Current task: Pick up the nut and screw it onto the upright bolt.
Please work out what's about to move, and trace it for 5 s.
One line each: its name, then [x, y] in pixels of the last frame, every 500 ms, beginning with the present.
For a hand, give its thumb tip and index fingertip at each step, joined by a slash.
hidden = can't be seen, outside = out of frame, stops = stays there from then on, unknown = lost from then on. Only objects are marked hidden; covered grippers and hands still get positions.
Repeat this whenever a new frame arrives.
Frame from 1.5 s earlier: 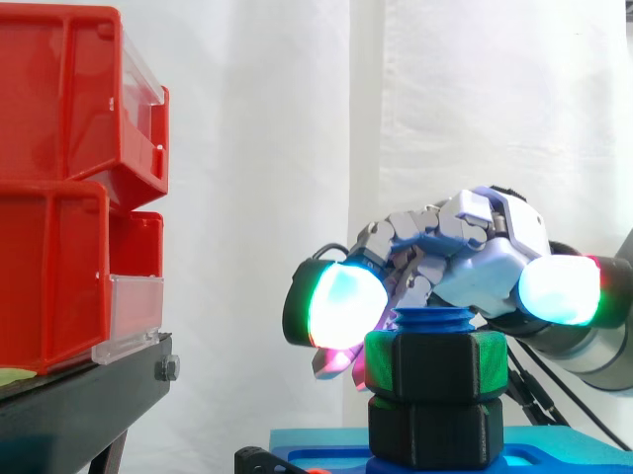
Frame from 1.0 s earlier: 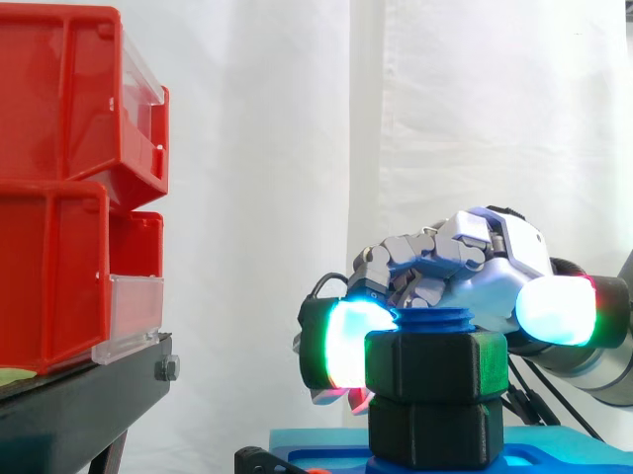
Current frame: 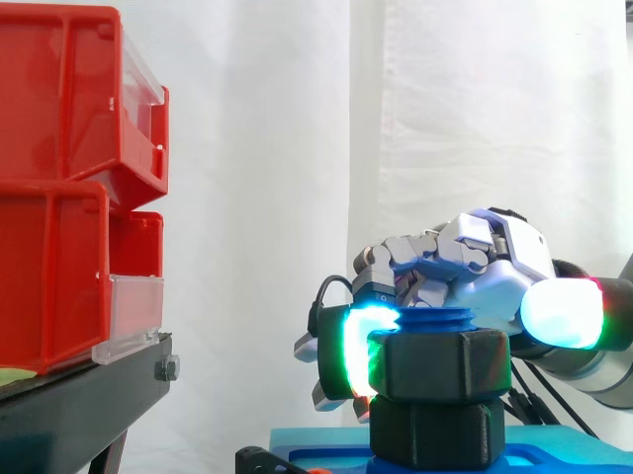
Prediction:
robot hand with glowing fingertips: [561, 313]/[374, 367] [560, 314]/[388, 370] [560, 315]/[403, 372] [559, 310]/[392, 359] [557, 293]/[342, 325] [558, 293]/[341, 329] [558, 294]/[351, 336] [557, 298]/[377, 347] [555, 292]/[374, 335] [552, 280]/[351, 308] [557, 270]/[348, 286]

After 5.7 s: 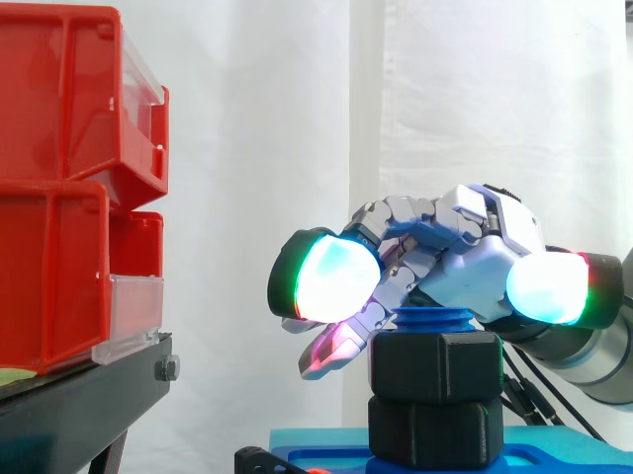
robot hand with glowing fingertips: [546, 287]/[330, 292] [545, 305]/[342, 332] [546, 306]/[370, 350] [550, 289]/[396, 333] [554, 253]/[390, 298] [545, 226]/[347, 234] [516, 212]/[308, 229] [516, 225]/[305, 255] [521, 232]/[322, 281] [513, 248]/[333, 316] [500, 268]/[340, 354]

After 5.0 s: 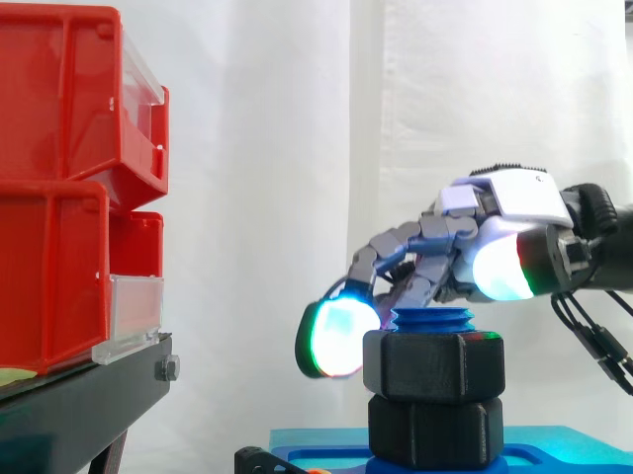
robot hand with glowing fingertips: [500, 268]/[340, 354] [502, 252]/[339, 354] [509, 219]/[339, 335] [517, 212]/[350, 342] [520, 214]/[356, 350] [511, 219]/[409, 354] [507, 221]/[431, 346] [503, 214]/[441, 330] [506, 153]/[440, 264] [502, 132]/[383, 246] [497, 136]/[301, 253]

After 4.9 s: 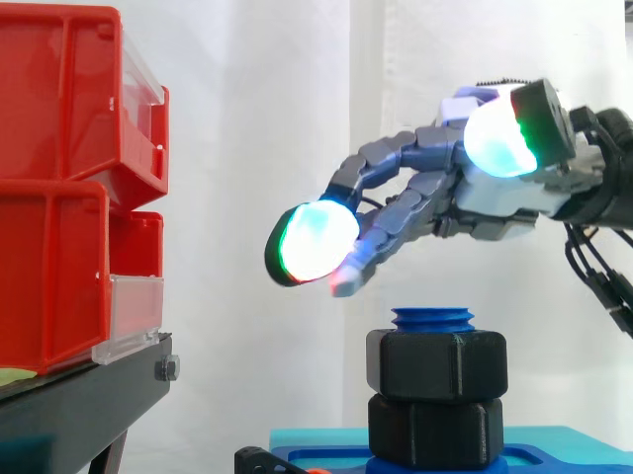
robot hand with glowing fingertips: [496, 137]/[309, 257] [501, 132]/[270, 240] [509, 172]/[280, 277] [522, 215]/[300, 318] [538, 249]/[319, 354] [546, 264]/[350, 367] [549, 269]/[389, 365] [553, 274]/[428, 364] [553, 265]/[422, 356] [552, 246]/[388, 344] [568, 196]/[405, 292]

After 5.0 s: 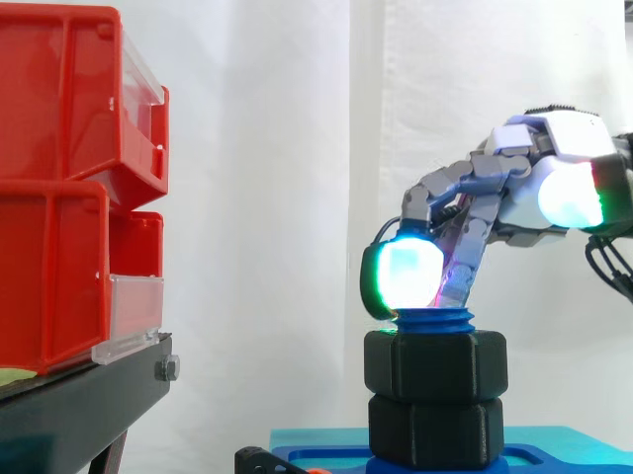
robot hand with glowing fingertips: [568, 196]/[405, 292] [612, 150]/[459, 243] [631, 93]/[485, 179] [628, 70]/[481, 157] [615, 58]/[466, 148] [602, 45]/[451, 138] stops

